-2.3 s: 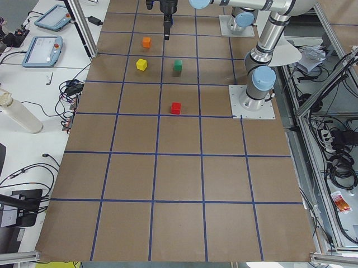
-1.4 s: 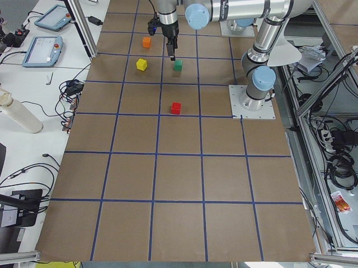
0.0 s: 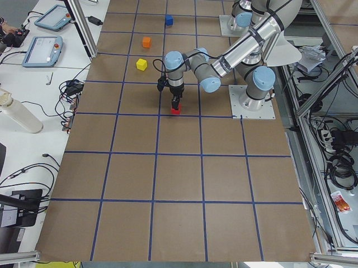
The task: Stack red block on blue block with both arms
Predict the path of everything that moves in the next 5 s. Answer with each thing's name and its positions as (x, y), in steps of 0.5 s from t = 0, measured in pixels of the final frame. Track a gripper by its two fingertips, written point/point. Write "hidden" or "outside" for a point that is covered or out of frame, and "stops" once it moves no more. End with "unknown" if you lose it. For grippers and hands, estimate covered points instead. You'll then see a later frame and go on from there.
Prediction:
red block: (176, 108) (176, 109) (174, 104) (172, 96) (169, 88) (161, 53) stops
right gripper: (175, 110)/(176, 104) (175, 111)/(176, 106) (174, 107)/(175, 102) (171, 99)/(172, 94) (169, 91)/(170, 86) (161, 55)/(162, 51) (161, 56)/(162, 52) (159, 55)/(160, 50) (156, 51)/(157, 46) (162, 49)/(162, 44) (167, 47)/(168, 42)

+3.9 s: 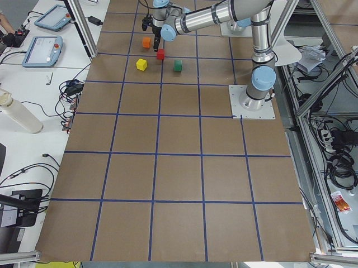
red block: (161, 54) (161, 54) (161, 54) (161, 54) (160, 54) (160, 54) (159, 46) (157, 23) hidden hidden hidden
right gripper: (156, 51)/(157, 46) (161, 49)/(162, 44) (166, 47)/(167, 42) (172, 45)/(172, 40) (169, 44)/(170, 38) (166, 42)/(167, 36) stops
left gripper: outside outside outside (161, 47)/(161, 42) (160, 51)/(160, 46) (160, 54)/(160, 49) (159, 47)/(159, 44) (158, 24)/(158, 20) (162, 20)/(162, 17) (165, 17)/(165, 13) (167, 15)/(167, 12)

